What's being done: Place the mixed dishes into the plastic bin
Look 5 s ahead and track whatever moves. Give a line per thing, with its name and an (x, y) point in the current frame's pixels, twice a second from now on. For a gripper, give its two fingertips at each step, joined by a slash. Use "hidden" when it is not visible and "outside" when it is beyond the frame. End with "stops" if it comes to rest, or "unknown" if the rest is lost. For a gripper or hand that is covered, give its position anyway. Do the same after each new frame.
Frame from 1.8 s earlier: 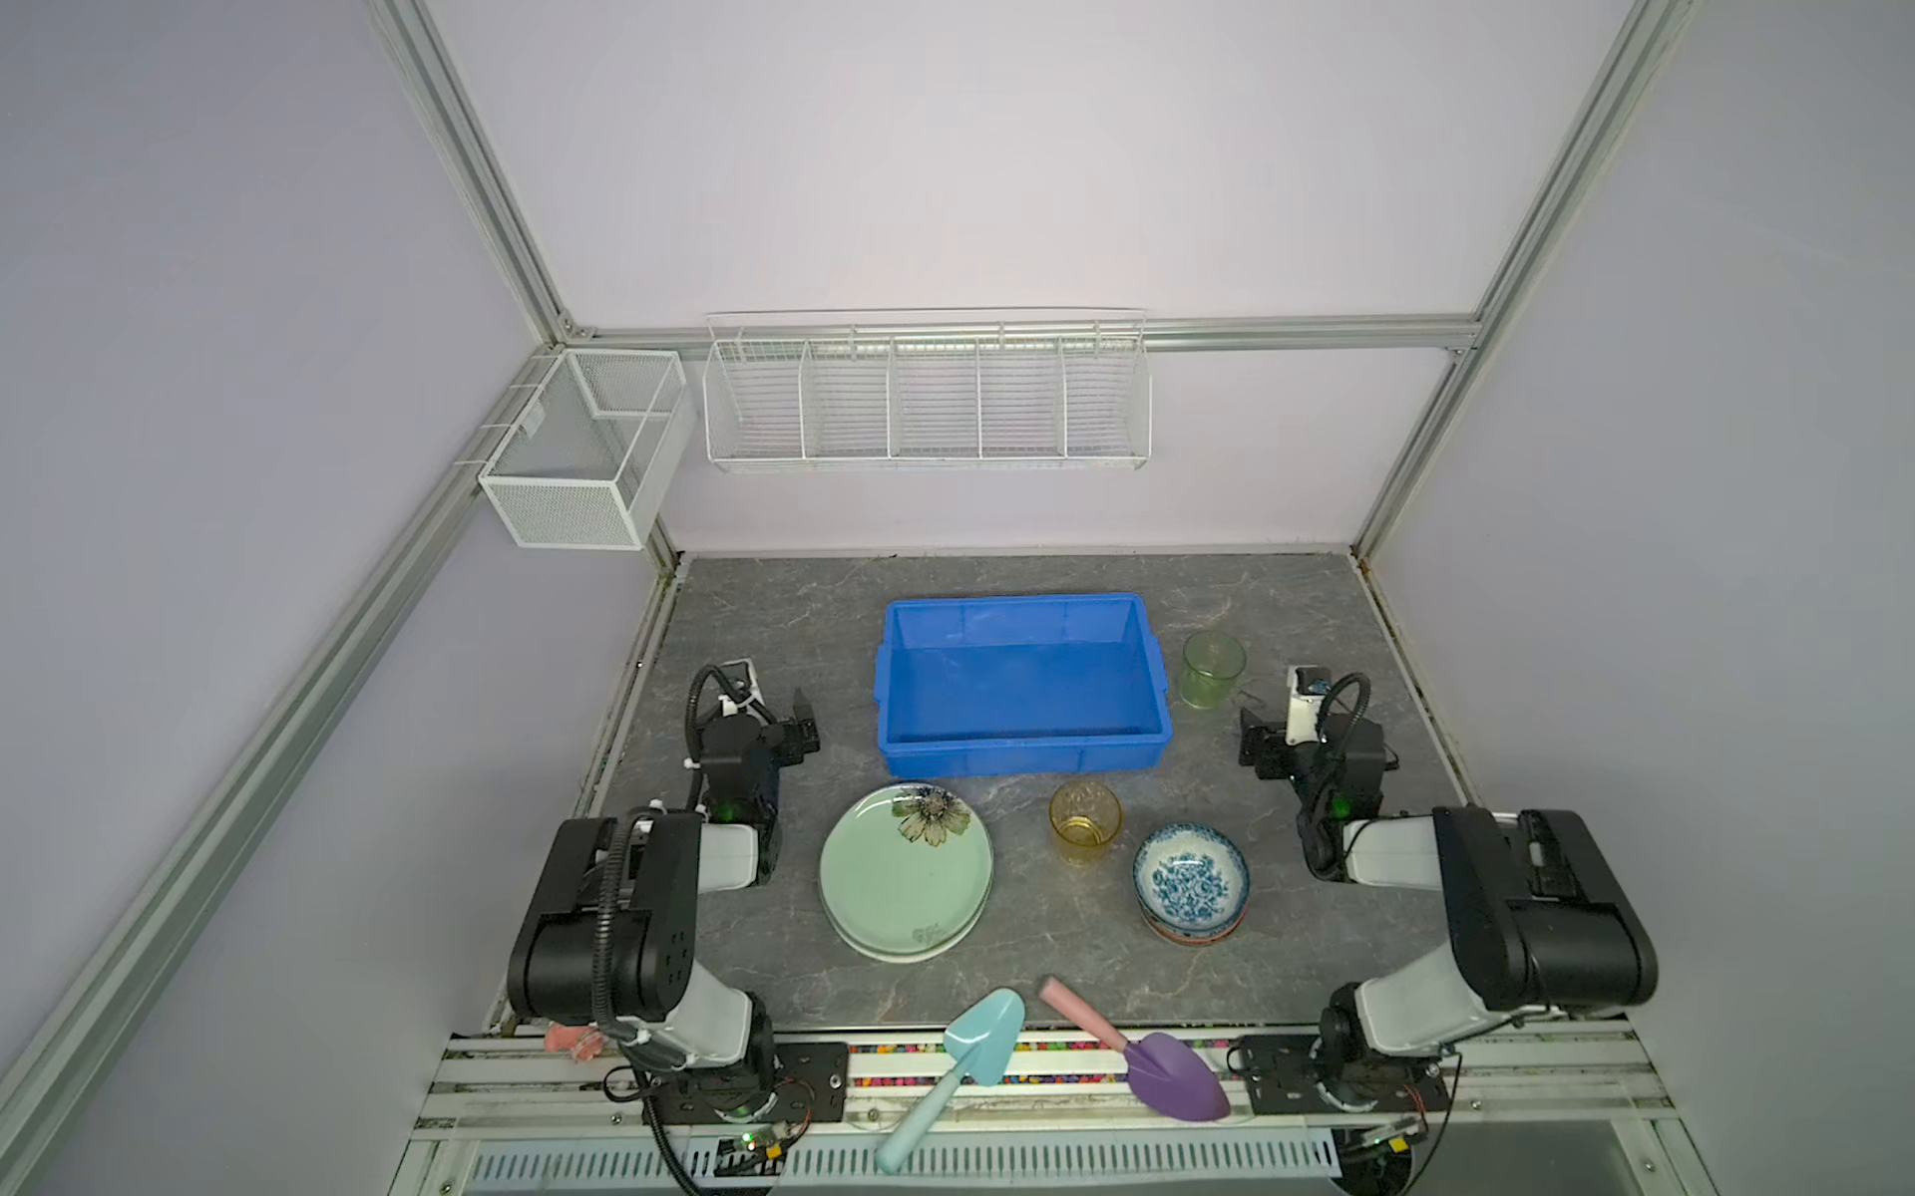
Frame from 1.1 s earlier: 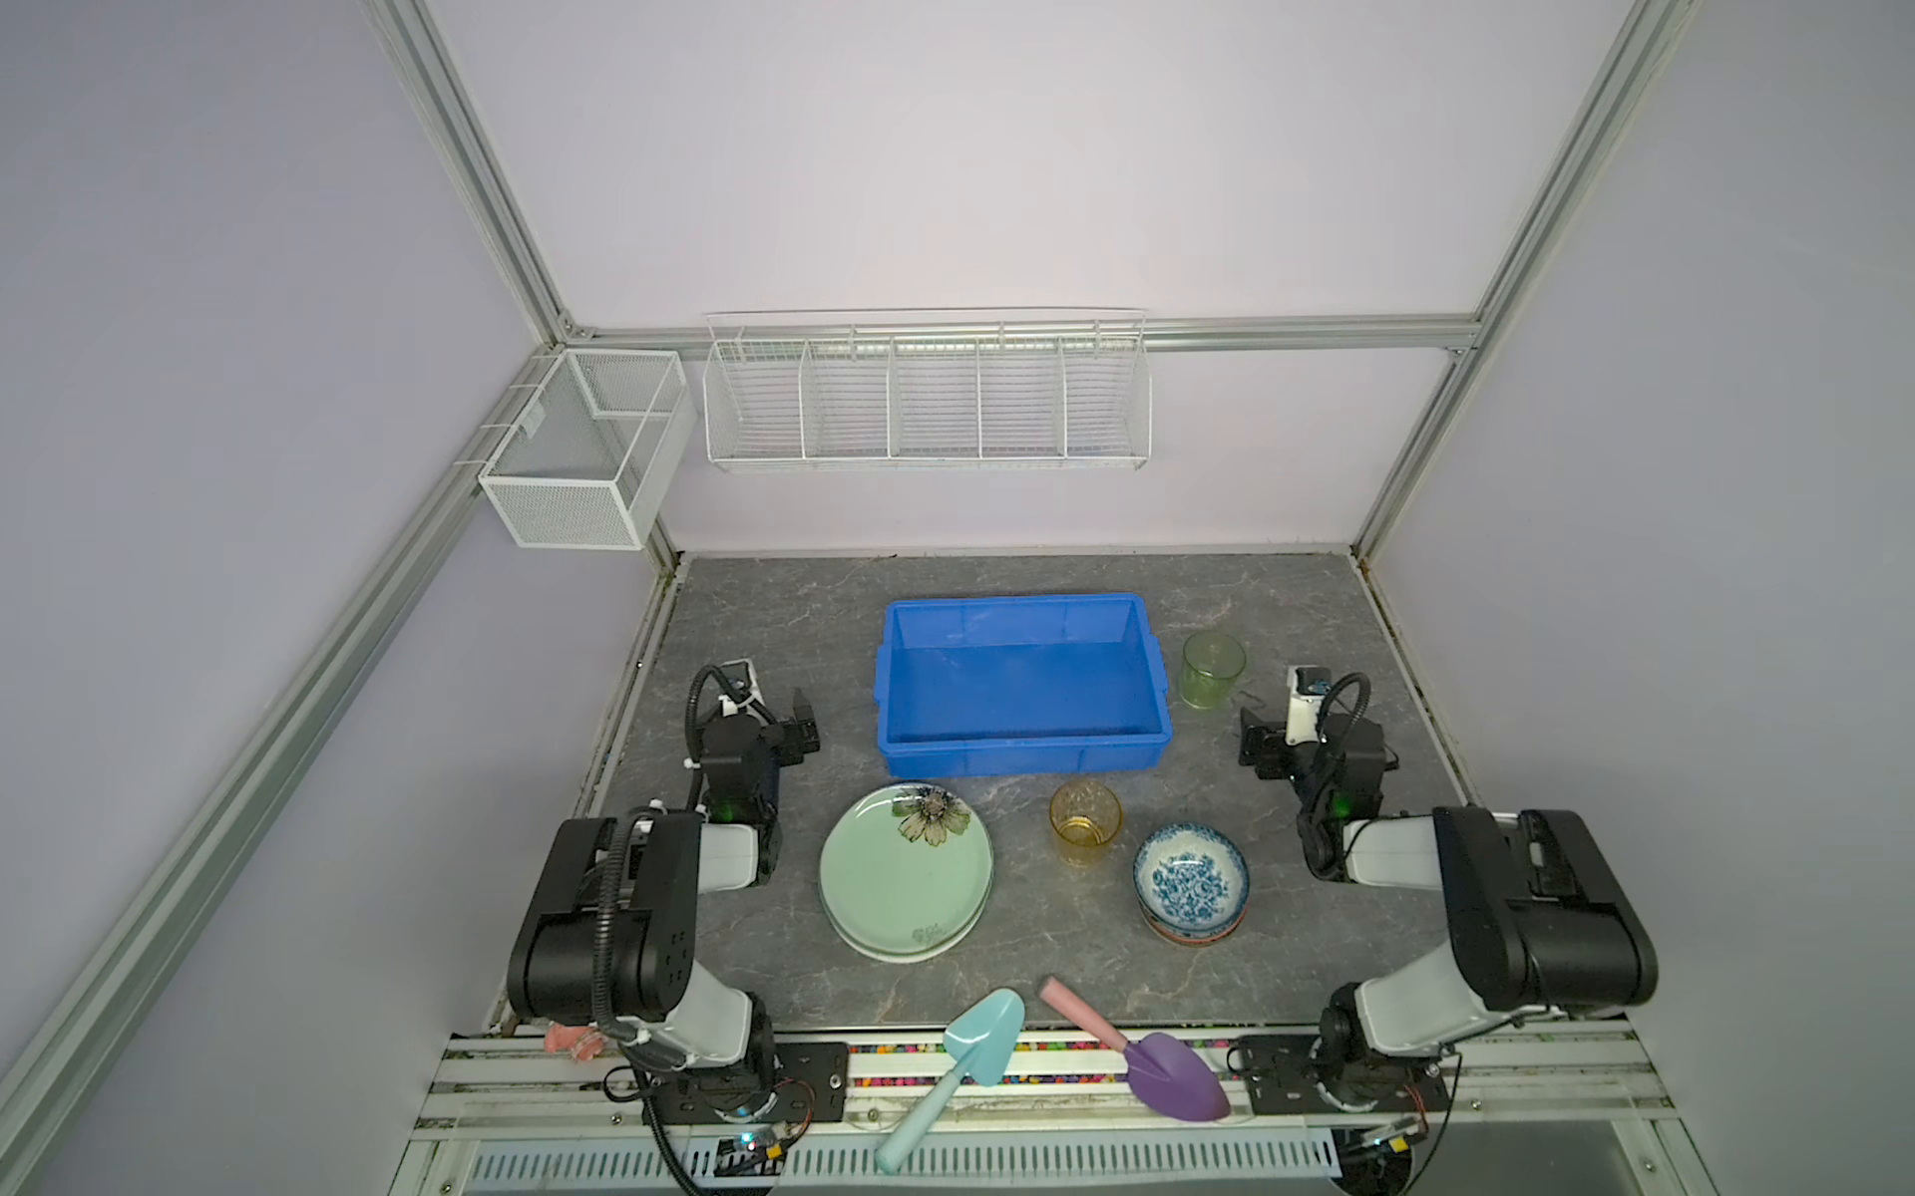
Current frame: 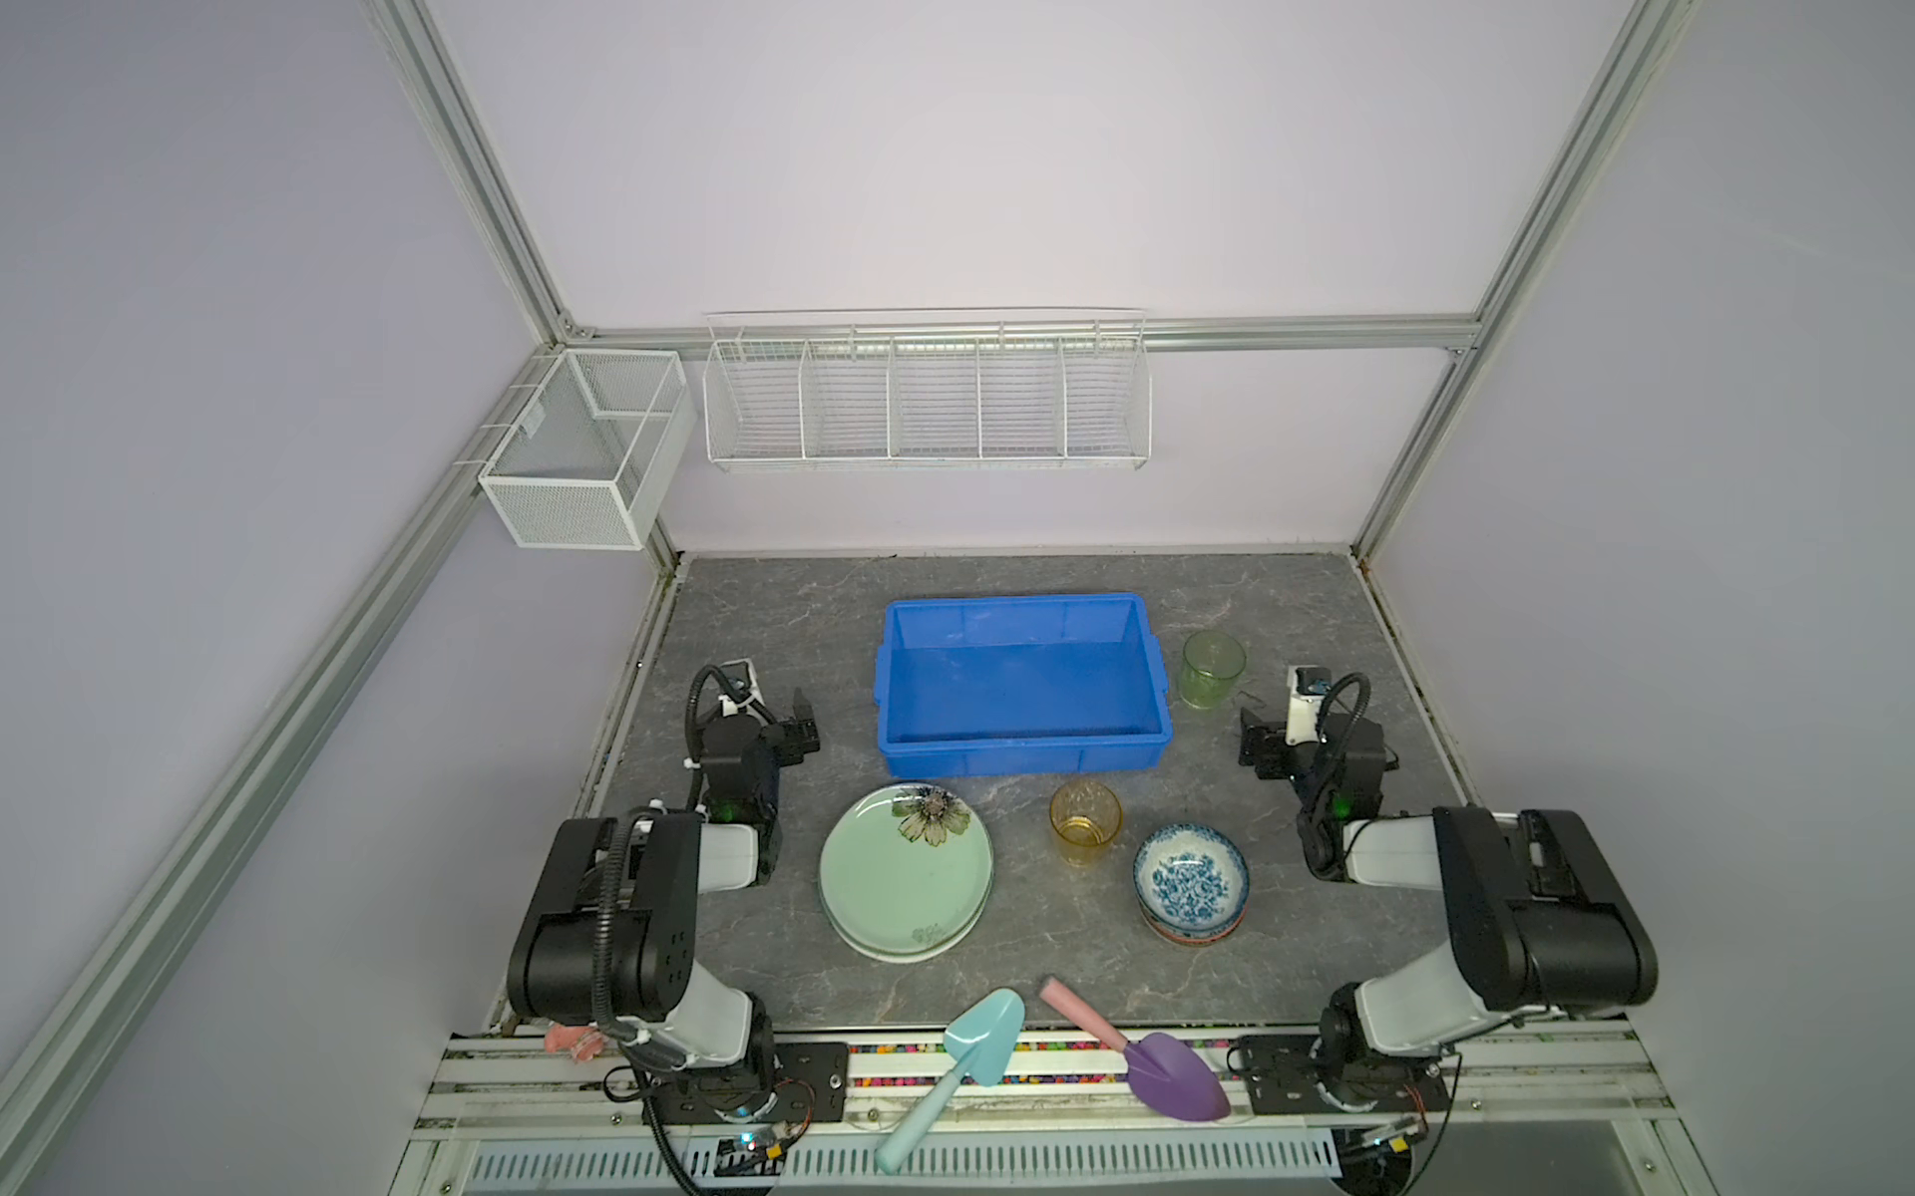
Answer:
left gripper: (739, 691)/(799, 691) (704, 669)/(770, 669) (681, 661)/(750, 661) (676, 657)/(742, 665) (709, 697)/(762, 722) (776, 789)/(809, 824) (817, 824)/(838, 853) (833, 819)/(853, 845) stops
right gripper: (1245, 706)/(1299, 706) (1245, 706)/(1299, 706) (1268, 672)/(1324, 674) (1287, 639)/(1340, 640) (1233, 672)/(1271, 660) (1126, 736)/(1144, 709) (996, 810)/(1002, 786) (945, 822)/(938, 798) (941, 823)/(932, 799) (935, 828)/(925, 803) (929, 833)/(918, 807)

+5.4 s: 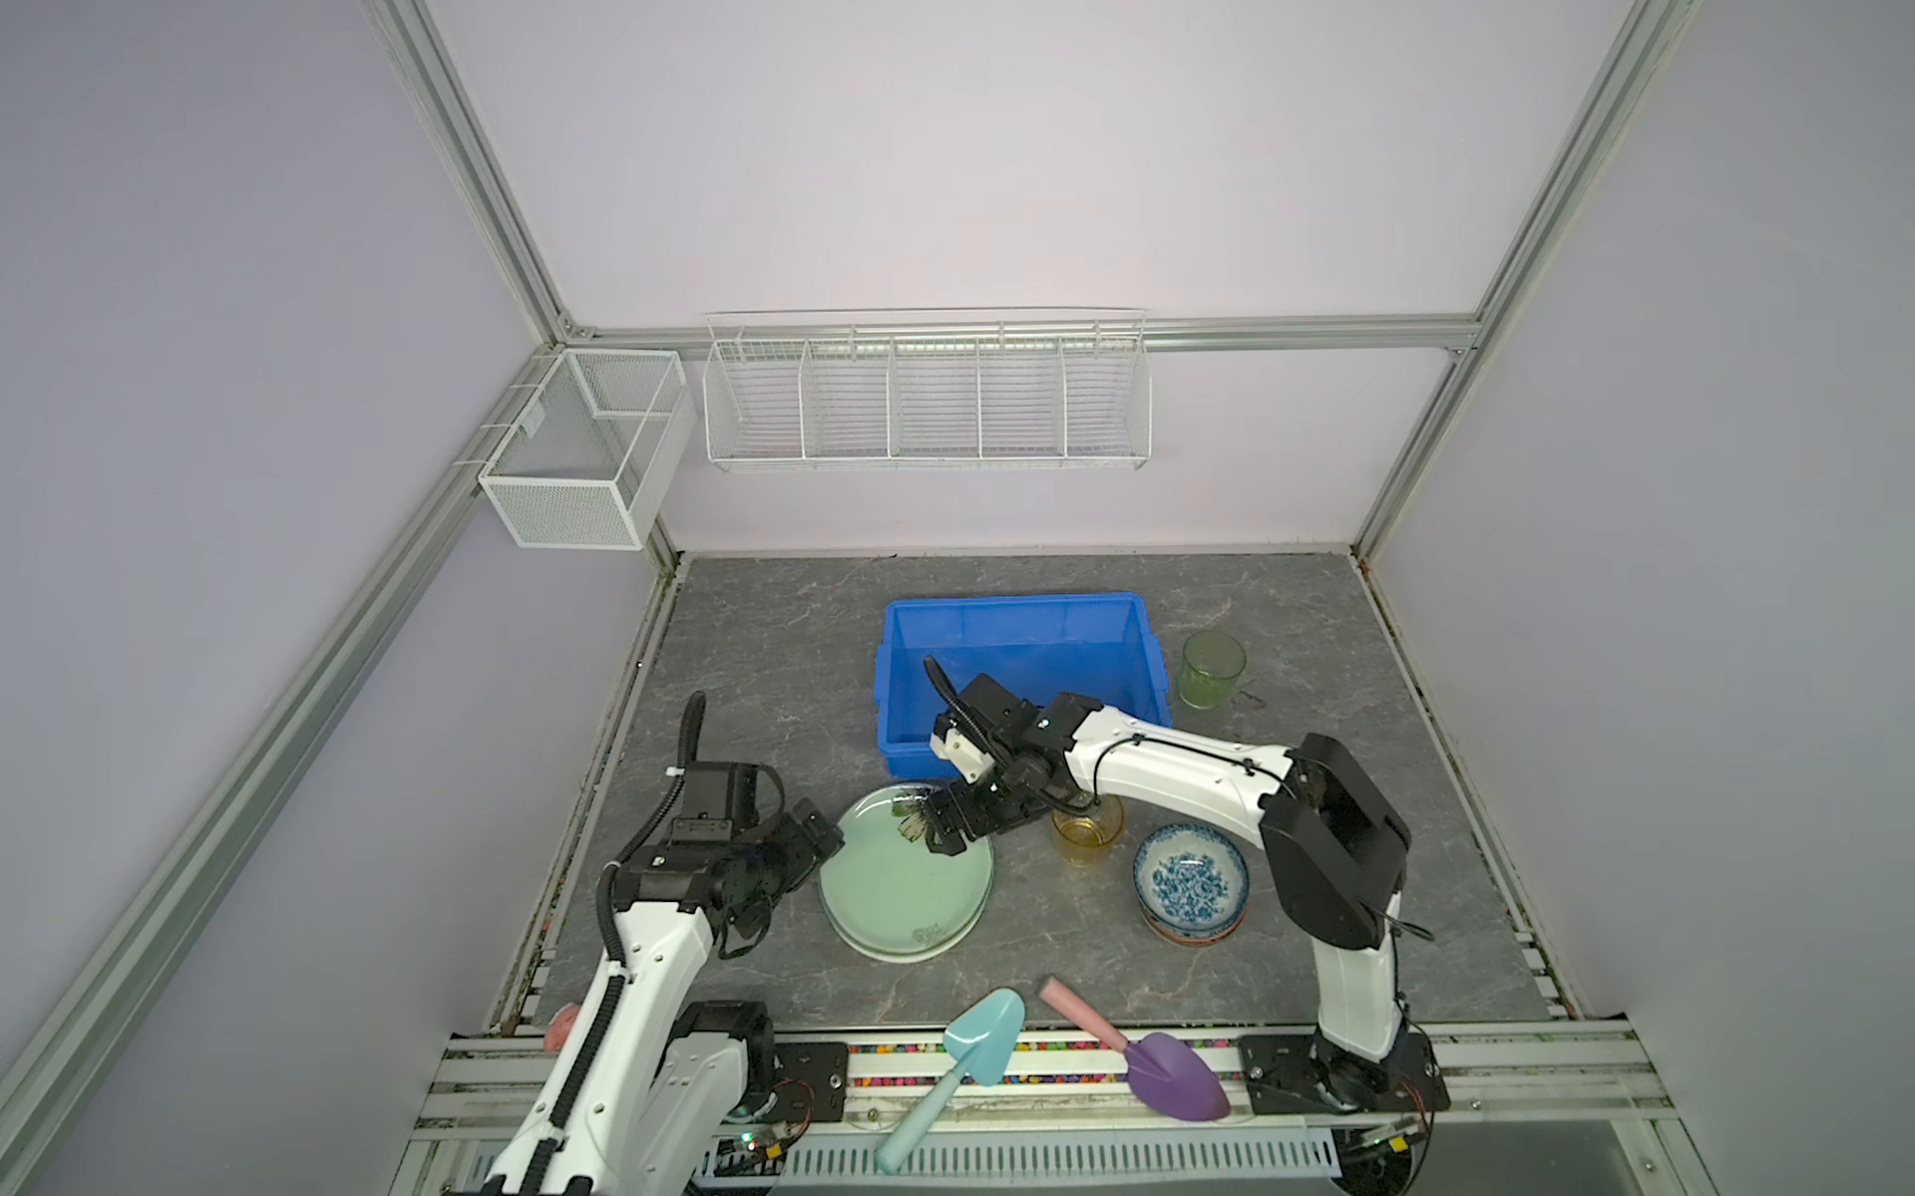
left gripper: (832, 819)/(847, 843) (843, 820)/(857, 843) (857, 823)/(871, 844) (862, 829)/(874, 848) (868, 834)/(877, 852) (861, 843)/(868, 857) (859, 846)/(865, 856) (855, 848)/(861, 857) (849, 853)/(855, 862) stops

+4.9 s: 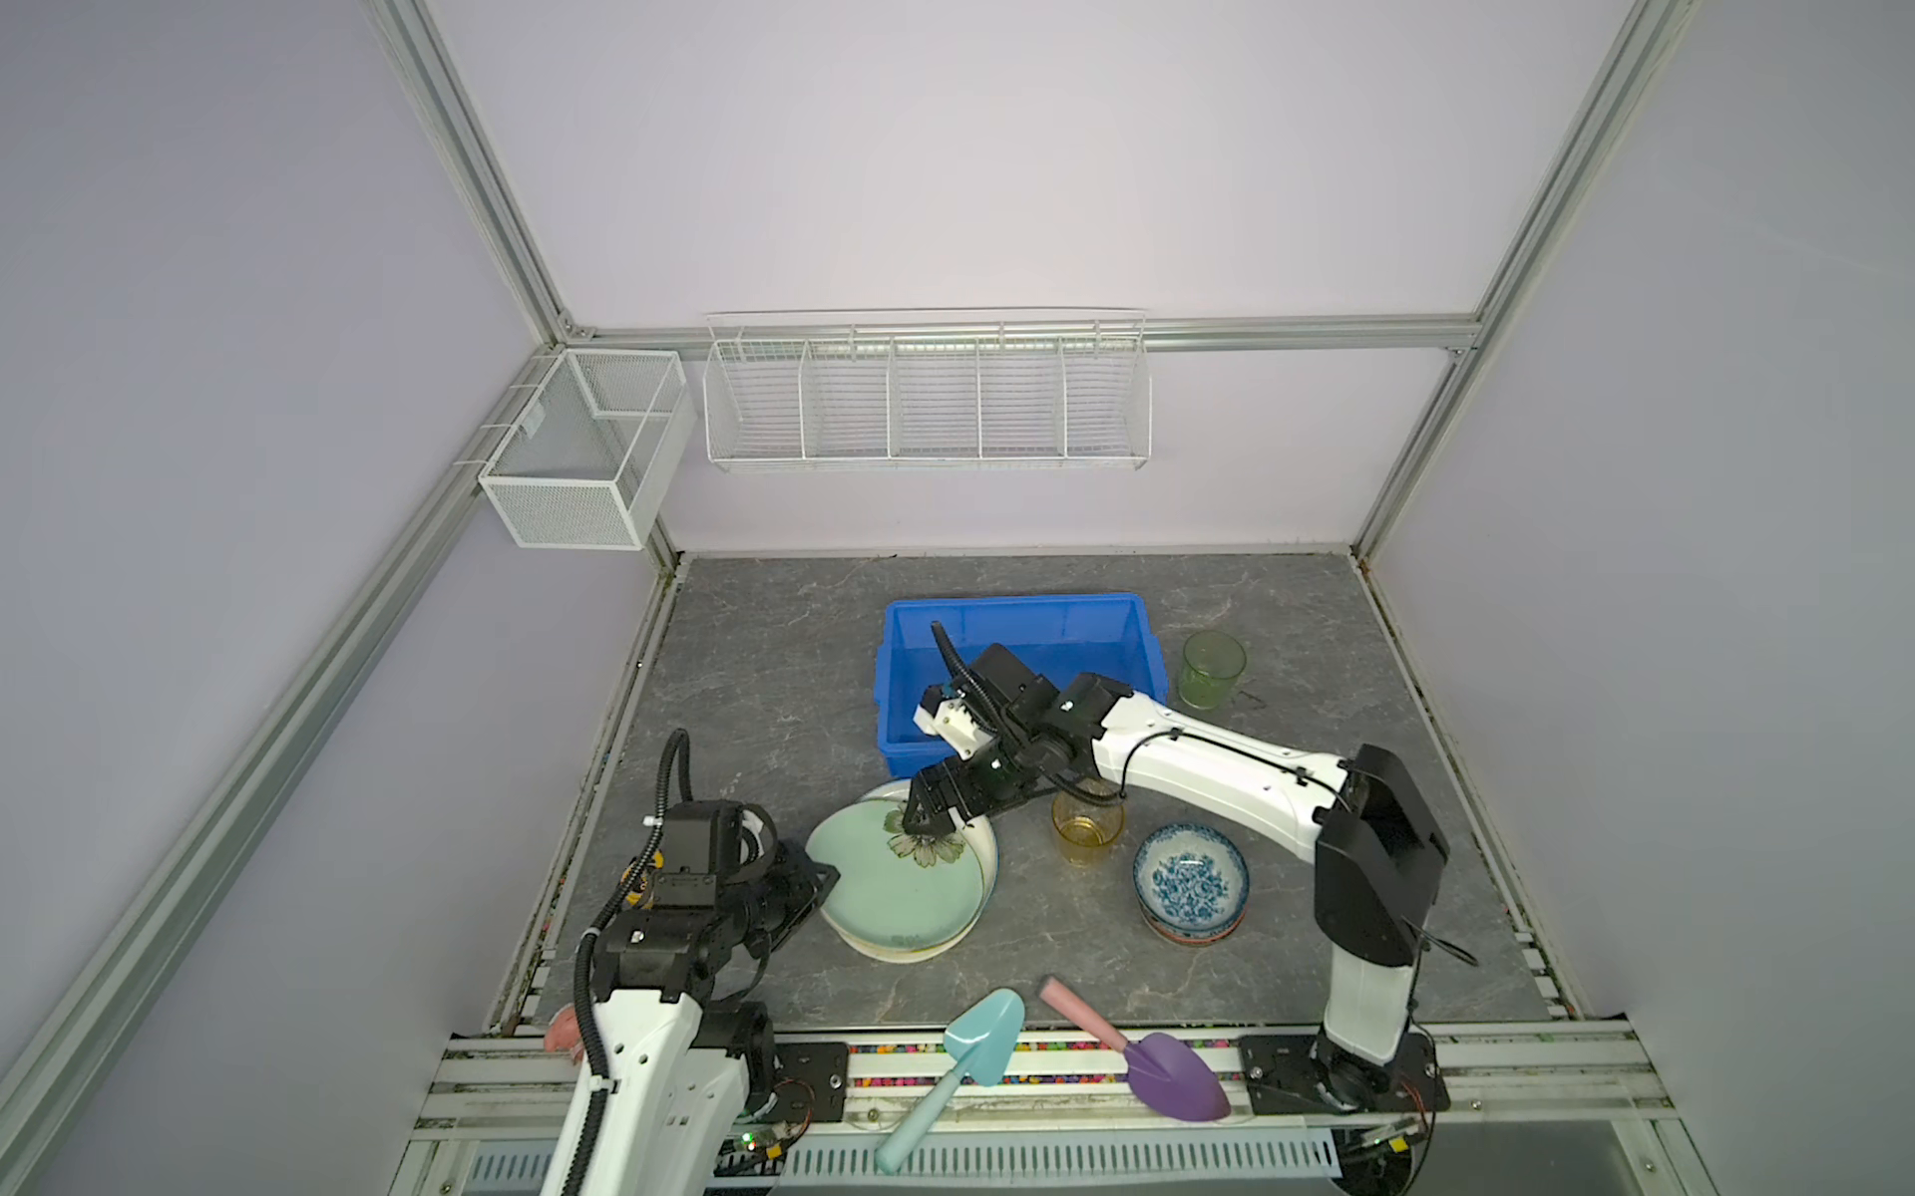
green plate with flower print: (895, 870) (919, 840) (937, 804) (940, 783) (945, 770) (962, 749) (991, 706) (1002, 666) stops
left gripper: (835, 867)/(841, 876) (856, 831)/(859, 840) (874, 786)/(877, 795) (877, 768)/(880, 777) (883, 755)/(886, 765) (894, 727)/(896, 741) (897, 688)/(902, 706) (889, 675)/(898, 691) (884, 685)/(893, 700) stops
right gripper: (913, 834)/(904, 810) (963, 786)/(954, 774) (976, 780)/(972, 762) (982, 768)/(979, 753) (991, 755)/(989, 746) (1010, 735)/(1010, 726) (1038, 694)/(1038, 685) (1044, 655)/(1044, 646) (1033, 655)/(1033, 646) stops

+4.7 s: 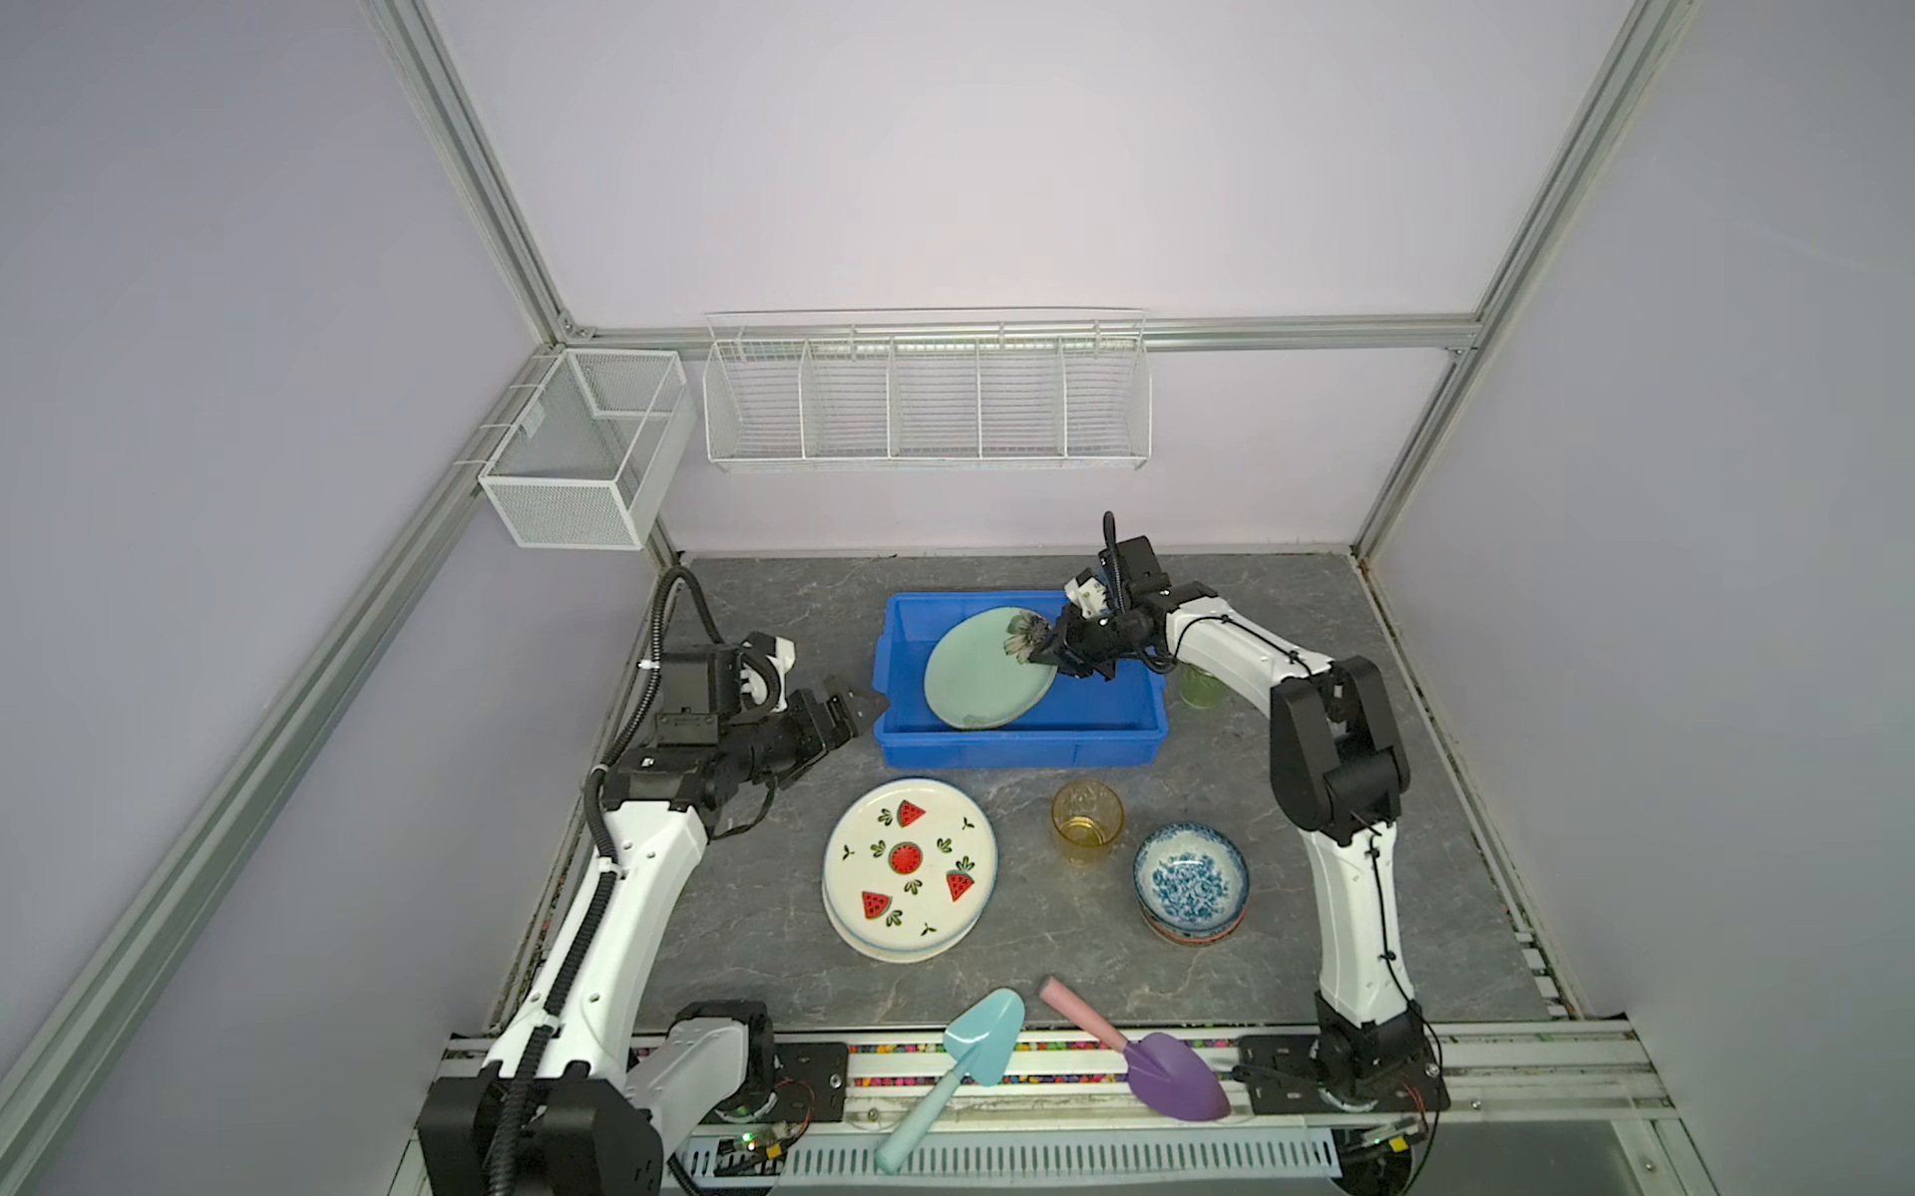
left gripper: (880, 694)/(889, 709) (880, 701)/(889, 716) (880, 705)/(889, 720) (880, 703)/(889, 718) (880, 705)/(889, 720) (875, 716)/(884, 733) (853, 764)/(865, 787) (832, 810)/(846, 837) (845, 826)/(857, 849) (862, 837)/(871, 855) (870, 837)/(876, 852)
right gripper: (1026, 661)/(1026, 652) (1028, 669)/(1028, 660) (1033, 676)/(1033, 665) (1045, 676)/(1045, 661) (1060, 673)/(1060, 656) (1073, 655)/(1070, 637) (1028, 691)/(1024, 668) (969, 813)/(960, 789) (949, 841)/(939, 817) (936, 852)/(924, 828) (934, 849)/(922, 826)

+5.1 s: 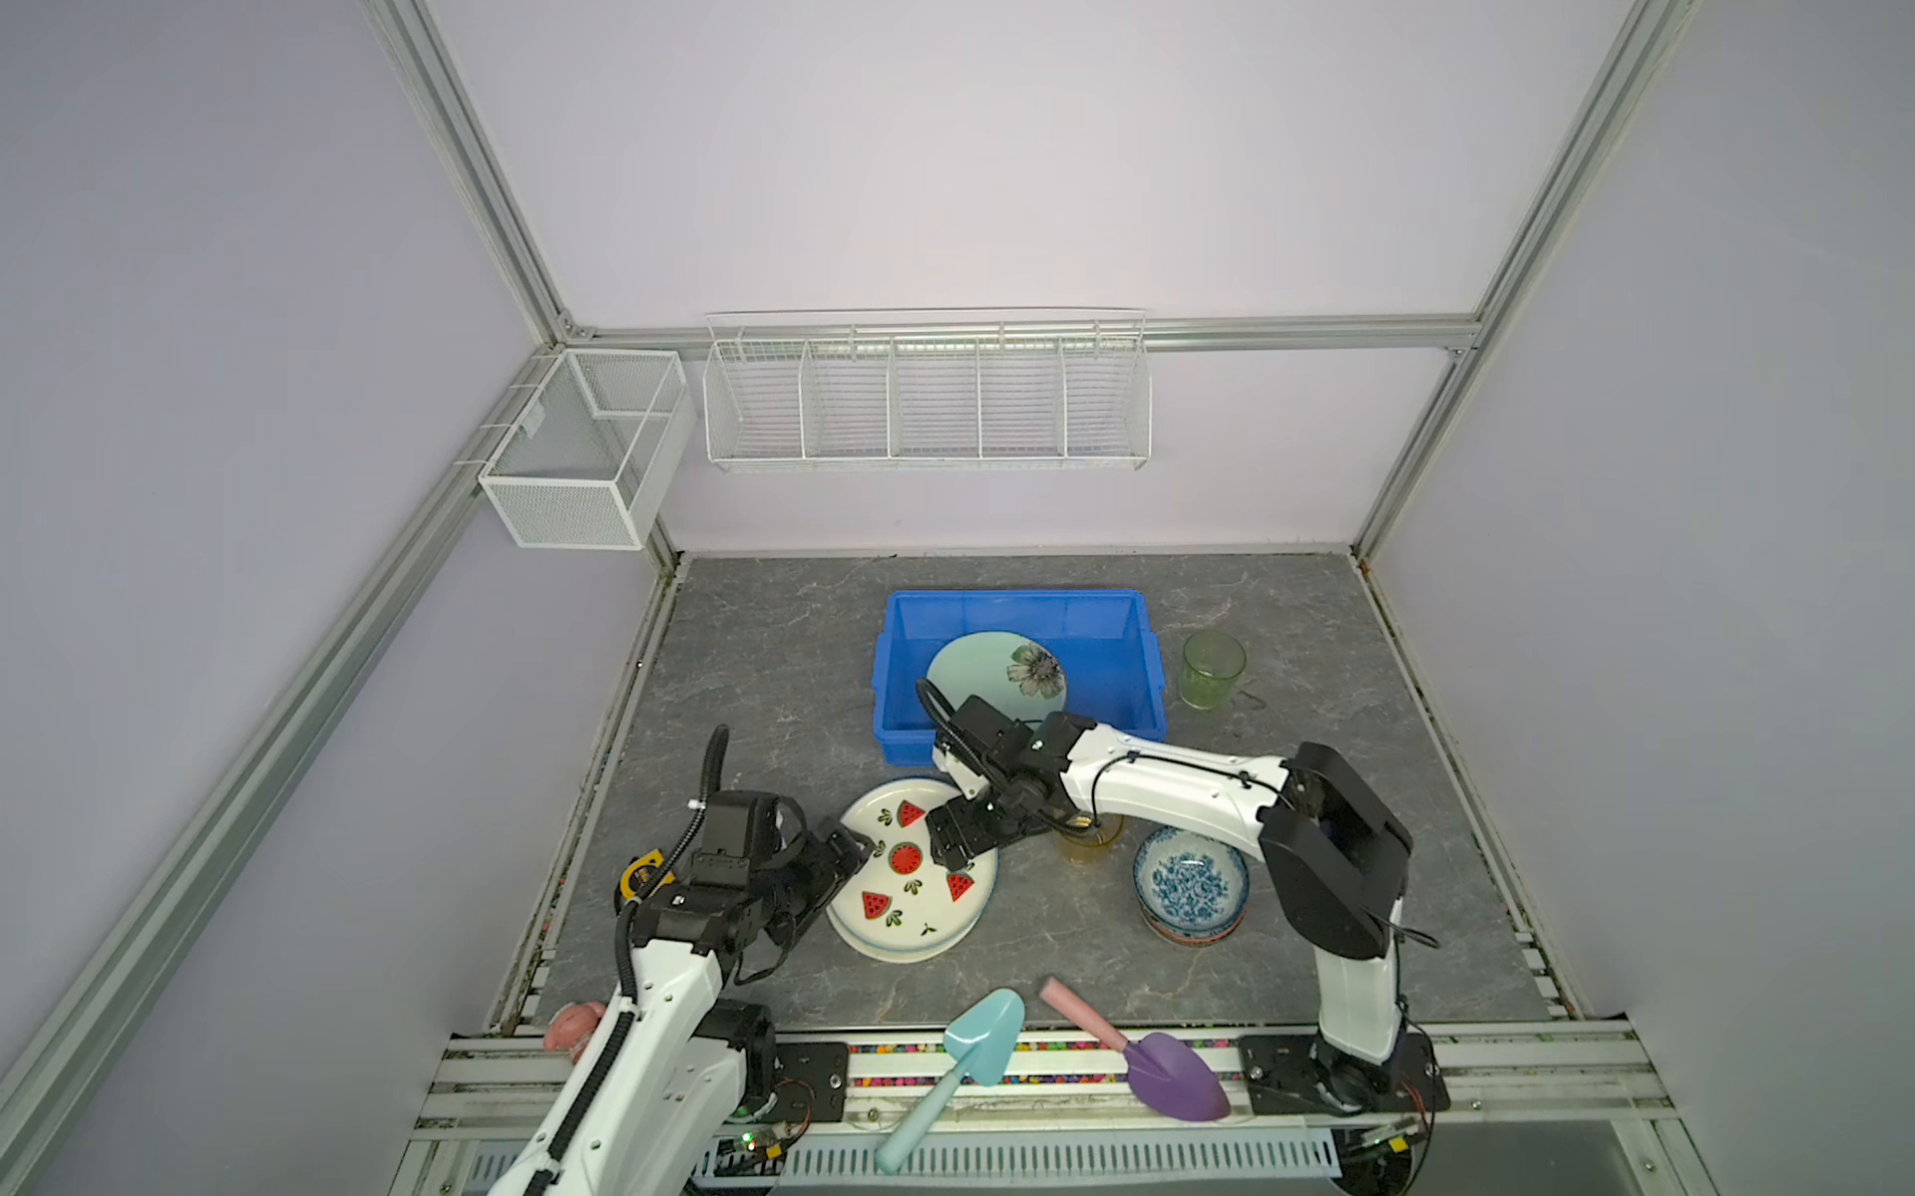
white plate with watermelon print: (907, 867) (901, 870) (898, 870) (901, 870) (898, 873) (896, 877) (895, 872) (894, 864) (892, 861) (895, 855) (934, 819)
left gripper: (871, 837)/(877, 852) (871, 843)/(877, 855) (863, 854)/(869, 866) (856, 864)/(862, 873) (856, 864)/(862, 873) (854, 871)/(860, 879) (849, 871)/(855, 880) (843, 870)/(849, 879) (841, 867)/(847, 876) (841, 861)/(847, 870) (874, 822)/(877, 831)
right gripper: (934, 849)/(922, 825) (928, 852)/(916, 828) (925, 852)/(913, 828) (928, 849)/(916, 825) (925, 849)/(913, 825) (923, 851)/(911, 827) (922, 852)/(910, 828) (920, 854)/(908, 830) (910, 861)/(898, 837) (925, 837)/(916, 816) (1002, 756)/(994, 742)

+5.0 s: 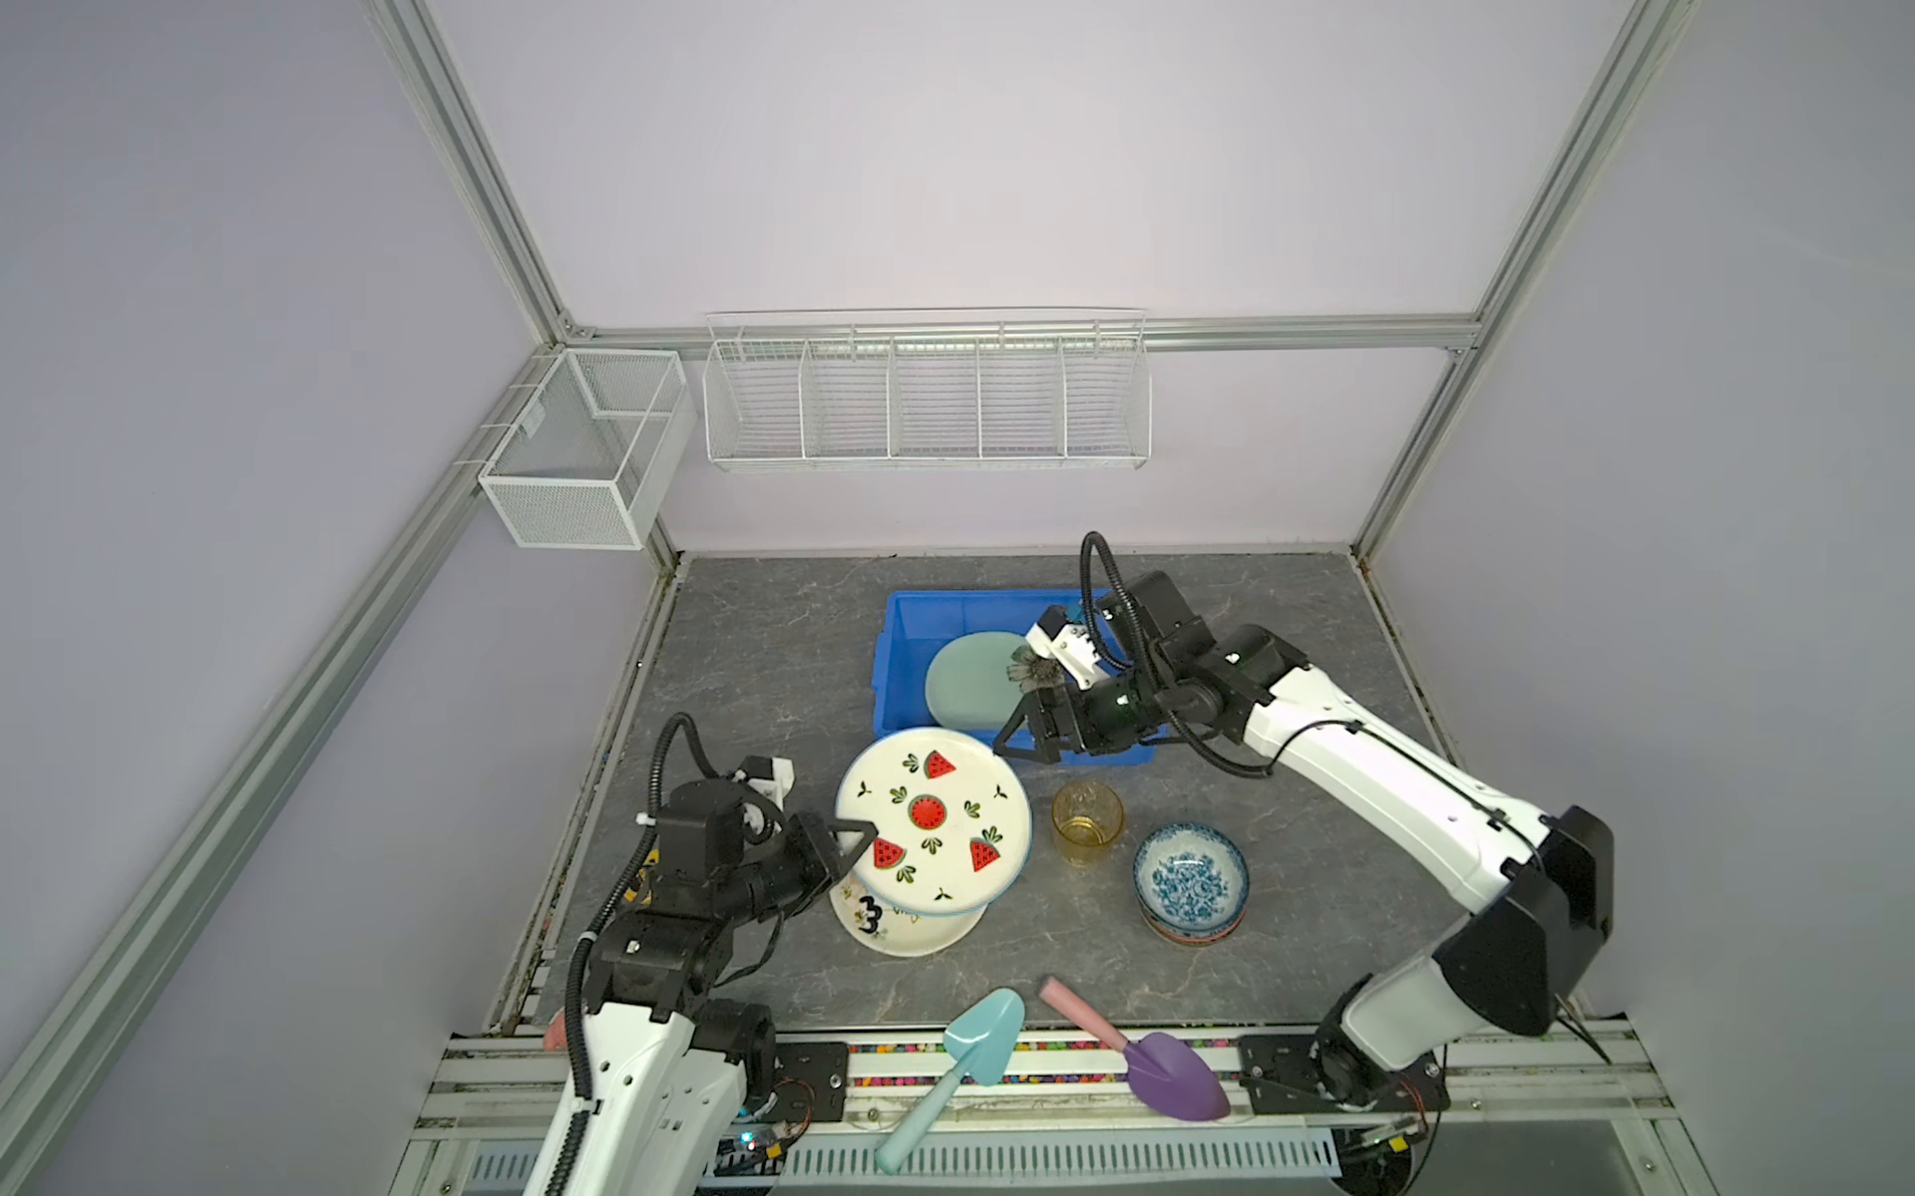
white plate with watermelon print: (934, 819) (959, 762) (963, 745) (968, 735) (979, 725) (992, 710) (1008, 676) (1008, 663) (1006, 658) (1001, 655) (990, 667)
left gripper: (874, 822)/(877, 831) (896, 765)/(899, 774) (901, 749)/(904, 758) (903, 739)/(906, 749) (910, 725)/(913, 738) (910, 712)/(914, 728) (888, 704)/(893, 722) (884, 713)/(887, 731) stops
right gripper: (1002, 756)/(994, 742) (1032, 746)/(1029, 734) (1029, 736)/(1029, 727) (1030, 726)/(1030, 717) (1038, 718)/(1038, 709) (1048, 704)/(1048, 695) (1064, 673)/(1064, 664) (1060, 660)/(1060, 651) (1054, 655)/(1054, 646) (1046, 652)/(1046, 643) (1035, 667)/(1035, 658)

